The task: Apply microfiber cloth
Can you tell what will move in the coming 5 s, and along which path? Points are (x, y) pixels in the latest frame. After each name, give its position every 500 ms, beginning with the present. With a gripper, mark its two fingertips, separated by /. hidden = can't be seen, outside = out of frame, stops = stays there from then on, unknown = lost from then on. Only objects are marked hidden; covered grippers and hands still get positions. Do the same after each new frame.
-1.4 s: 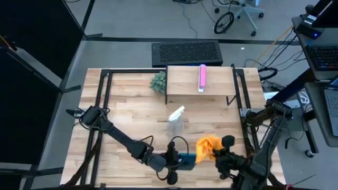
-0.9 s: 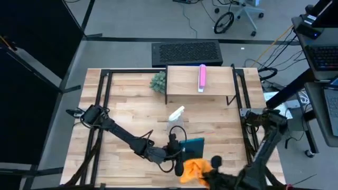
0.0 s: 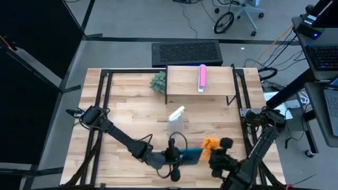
orange microfiber cloth: (212, 147) (220, 147) (213, 159) (210, 162) stops
teal tablet: (189, 156) (192, 159) (190, 163) (191, 163) (194, 159) (209, 139) (213, 126) stops
left gripper: (184, 156)/(183, 158) (187, 161)/(189, 157) (187, 163)/(189, 159) (187, 163)/(189, 158) (186, 159)/(188, 155) (185, 164)/(186, 155) (185, 164)/(186, 155) (185, 164)/(186, 155) (185, 165)/(186, 156) (185, 165)/(186, 156) (174, 151)/(175, 145)
right gripper: (211, 151)/(213, 149) (220, 155)/(223, 153) (213, 176)/(215, 161) (197, 168)/(197, 155) (198, 161)/(199, 157) (213, 143)/(214, 140) (217, 136)/(218, 133) (218, 144)/(219, 138) (218, 152)/(221, 143) (219, 160)/(222, 148) (215, 147)/(217, 139)

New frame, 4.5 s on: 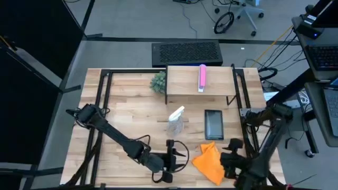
left gripper: (185, 165)/(186, 156) (174, 151)/(175, 145) (164, 138)/(164, 134) (154, 124)/(154, 123) (144, 125)/(144, 124) (136, 120)/(136, 119) (133, 118)/(133, 117) stops
right gripper: (219, 160)/(222, 148) (215, 147)/(217, 139) (210, 134)/(211, 129) (206, 121)/(206, 119) (210, 123)/(210, 122) (211, 122)/(211, 121) (213, 119)/(213, 117) stops

